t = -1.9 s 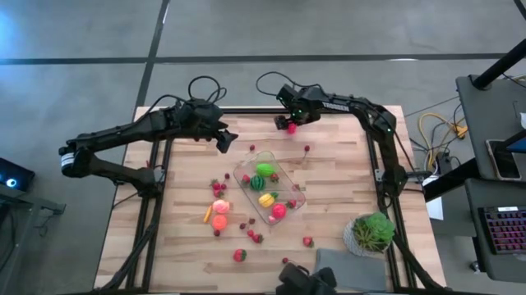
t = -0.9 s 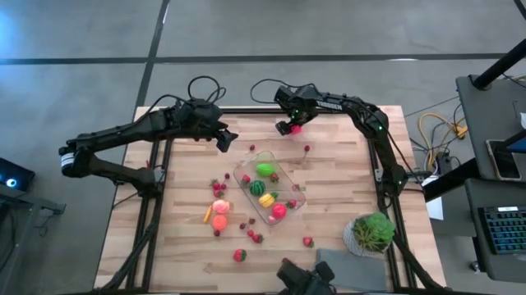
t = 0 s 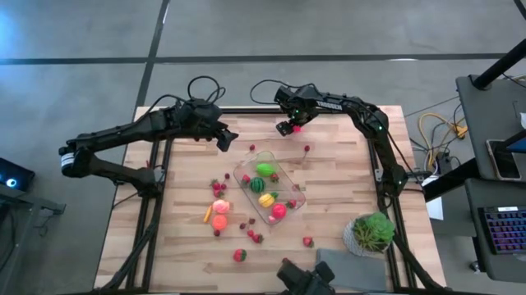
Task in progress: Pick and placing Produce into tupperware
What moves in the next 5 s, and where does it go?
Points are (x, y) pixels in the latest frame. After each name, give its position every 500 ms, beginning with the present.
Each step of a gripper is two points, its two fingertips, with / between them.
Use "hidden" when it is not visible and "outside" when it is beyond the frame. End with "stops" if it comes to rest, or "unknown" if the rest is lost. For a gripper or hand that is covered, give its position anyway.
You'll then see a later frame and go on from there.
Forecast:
red pomegranate: (293, 126) (294, 126) (295, 125) (291, 126) (282, 151) (280, 181) (281, 191) stops
robot's left gripper: (227, 126)/(237, 133) (227, 126)/(237, 133) (228, 125)/(237, 133) (228, 125)/(237, 133) (231, 130)/(239, 138) (221, 145)/(229, 154) (215, 163)/(223, 171) (212, 179)/(213, 192) (213, 172)/(211, 186) (220, 174)/(218, 188) (224, 180)/(221, 193)
robot's right gripper: (290, 133)/(300, 126) (290, 131)/(300, 125) (293, 133)/(302, 127) (292, 130)/(301, 123) (282, 158)/(289, 148) (279, 187)/(286, 173) (277, 184)/(287, 167) (279, 168)/(291, 152) (281, 167)/(292, 150) (287, 165)/(298, 148) (287, 166)/(298, 148)

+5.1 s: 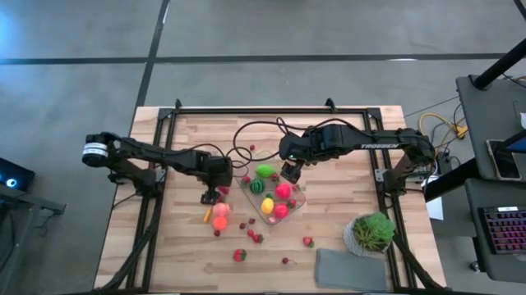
red strawberry with leafy top: (221, 188) (221, 188) (221, 186) (230, 176) (251, 164) (255, 168) stops
robot's left gripper: (223, 181)/(221, 194) (221, 184)/(219, 193) (219, 185)/(218, 191) (236, 166)/(236, 173) (255, 159)/(255, 166) (254, 155)/(257, 168) (240, 149)/(247, 160) (226, 154)/(234, 164) (221, 156)/(229, 166) stops
robot's right gripper: (287, 166)/(298, 148) (287, 166)/(298, 148) (288, 166)/(298, 148) (287, 164)/(298, 146) (287, 158)/(300, 142) (292, 154)/(306, 139) (302, 149)/(318, 136) (304, 145)/(320, 139) (301, 147)/(317, 144) stops

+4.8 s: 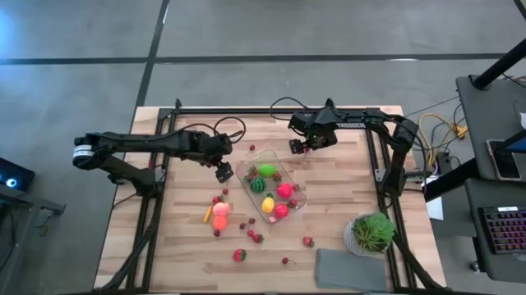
dark red cherry with stem: (307, 149) (307, 150) (307, 150) (307, 150) (307, 150) (305, 150) (292, 161) (273, 180) (257, 202) stops
robot's left gripper: (221, 155)/(229, 166) (221, 155)/(229, 166) (221, 154)/(229, 165) (221, 154)/(229, 165) (221, 154)/(229, 165) (221, 154)/(229, 164) (222, 152)/(229, 163) (222, 152)/(229, 163) (225, 167)/(231, 179) (209, 172)/(220, 180) (207, 158)/(219, 165)
robot's right gripper: (302, 152)/(317, 148) (300, 151)/(315, 147) (302, 152)/(316, 149) (301, 150)/(311, 147) (305, 150)/(312, 148) (306, 150)/(310, 149) (291, 151)/(294, 149) (278, 175)/(283, 170) (278, 181)/(286, 172) (306, 185)/(316, 177) (312, 183)/(323, 176)

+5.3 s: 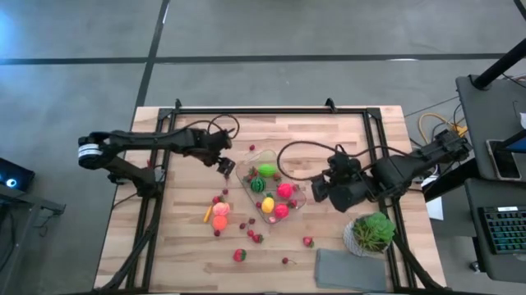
dark red cherry: (226, 176) (226, 176) (226, 176) (226, 176) (227, 176) (227, 175) (228, 175) (228, 175) (228, 173) (233, 169) (247, 161)
robot's left gripper: (216, 160)/(226, 166) (222, 167)/(226, 179) (224, 168)/(227, 180) (224, 171)/(225, 179) (227, 174)/(228, 181) (232, 169)/(233, 176) (233, 170)/(234, 177) (233, 170)/(234, 177) (233, 173)/(234, 176) (234, 165)/(235, 167) (248, 152)/(248, 155)
robot's right gripper: (311, 178)/(322, 171) (310, 167)/(322, 161) (310, 163)/(322, 157) (310, 161)/(322, 156) (309, 163)/(321, 157) (307, 167)/(319, 161) stops

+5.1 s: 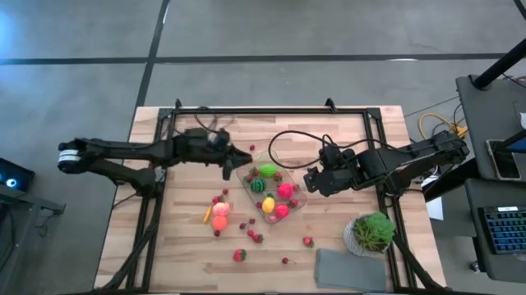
dark red cherry: (250, 160) (264, 175) (270, 185) stops
robot's left gripper: (252, 157)/(253, 160) (262, 172)/(265, 176) (261, 162)/(265, 170) (229, 146)/(237, 153) (222, 135)/(231, 141) (242, 133)/(250, 135) (242, 135)/(252, 136) (247, 144)/(256, 144) (247, 146)/(256, 145) (247, 146)/(253, 146) (248, 149)/(253, 149)
robot's right gripper: (308, 169)/(320, 162) (309, 169)/(321, 162) (310, 166)/(323, 159) (291, 137)/(302, 133) (286, 125)/(298, 122) (300, 130)/(312, 126) (313, 135)/(325, 131) (316, 134)/(327, 129) (318, 133)/(330, 127) stops

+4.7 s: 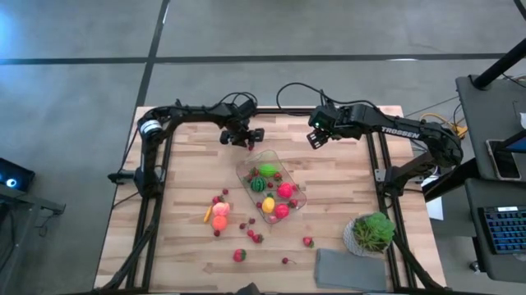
dark red cherry: (251, 147) (251, 147) (251, 148) (252, 148) (253, 148) hidden hidden hidden (270, 185) stops
robot's left gripper: (248, 147)/(253, 147) (247, 150)/(253, 150) (247, 150)/(253, 151) (248, 149)/(252, 150) (254, 145)/(257, 145) (270, 142)/(272, 145) (276, 161)/(278, 163) (266, 173)/(269, 176) (261, 182)/(268, 190) (260, 169)/(265, 179) (246, 155)/(250, 165)
robot's right gripper: (321, 133)/(332, 127) (321, 132)/(333, 125) (322, 133)/(333, 126) (322, 131)/(333, 124) (322, 131)/(333, 124) (322, 131)/(333, 124) (321, 136)/(330, 127) (318, 148)/(325, 138) (315, 170)/(320, 160) (314, 185)/(316, 174) (307, 193)/(307, 182)

